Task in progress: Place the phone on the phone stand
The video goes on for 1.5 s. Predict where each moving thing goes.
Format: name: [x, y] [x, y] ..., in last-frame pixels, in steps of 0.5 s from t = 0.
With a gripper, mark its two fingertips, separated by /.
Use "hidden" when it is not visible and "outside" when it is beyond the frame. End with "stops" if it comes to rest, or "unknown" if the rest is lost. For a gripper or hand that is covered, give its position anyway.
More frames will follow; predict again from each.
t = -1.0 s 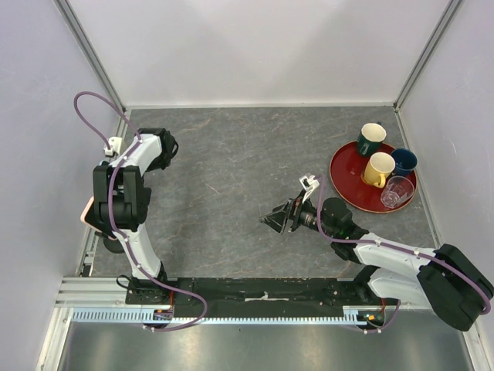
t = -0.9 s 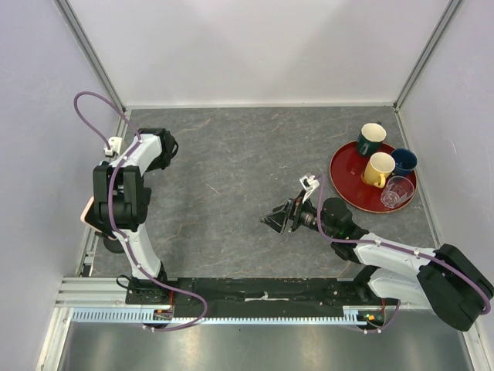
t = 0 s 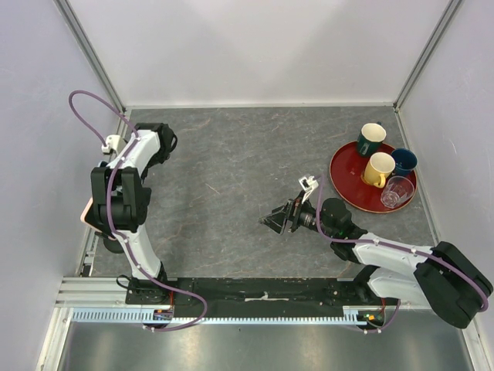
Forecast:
robot's left gripper: [122, 190]/[126, 169] [127, 190]/[131, 168] [156, 190]/[164, 166] [214, 170]/[229, 166]
robot's right gripper: [260, 219]/[272, 211] [259, 220]/[271, 212] [266, 213]/[283, 206] [306, 197]/[331, 196]

